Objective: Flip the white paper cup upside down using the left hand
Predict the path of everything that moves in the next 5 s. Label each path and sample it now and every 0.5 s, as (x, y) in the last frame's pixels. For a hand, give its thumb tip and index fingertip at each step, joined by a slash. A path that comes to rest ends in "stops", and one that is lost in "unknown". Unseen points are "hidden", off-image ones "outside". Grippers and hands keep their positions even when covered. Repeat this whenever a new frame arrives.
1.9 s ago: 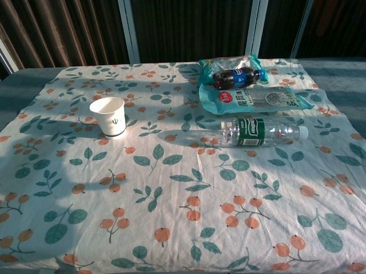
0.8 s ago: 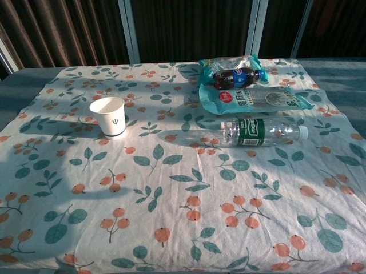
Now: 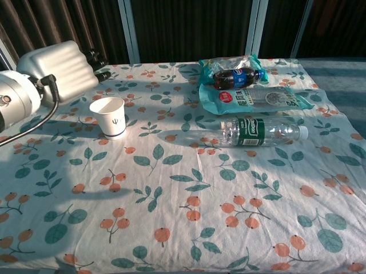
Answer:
white paper cup: (110, 118) (110, 118) (110, 118) (110, 118) (111, 117) (113, 115) (108, 117) (88, 120) (78, 124) (77, 125) (79, 119)
left robot hand: (65, 95)/(110, 74) (92, 113)/(133, 92) (103, 122)/(145, 100) (103, 123)/(138, 102) (103, 122)/(139, 104) (102, 121)/(140, 96) (97, 123)/(129, 94) (79, 126)/(102, 99) (63, 134)/(85, 107) (56, 134)/(81, 108) (69, 124)/(96, 98)

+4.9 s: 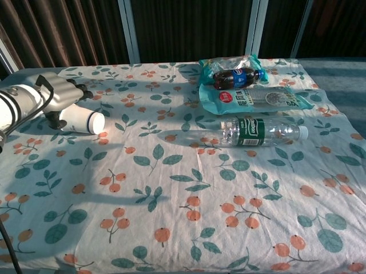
white paper cup: (79, 119) (79, 120) (80, 120) (81, 120) (81, 121) (82, 115) (80, 109) (82, 111) (91, 117) (89, 120) (87, 121)
left robot hand: (66, 123)/(92, 97) (79, 127)/(105, 101) (75, 129)/(99, 104) (72, 131)/(95, 106) (71, 132)/(93, 109) (71, 127)/(91, 104) (73, 121)/(85, 97) (78, 124)/(83, 98) (88, 130)/(85, 102) (80, 135)/(80, 104) (49, 126)/(65, 94)

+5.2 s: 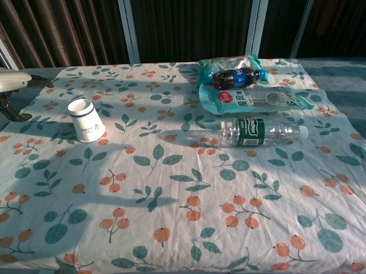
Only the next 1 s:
robot's left hand: (35, 104) outside outside

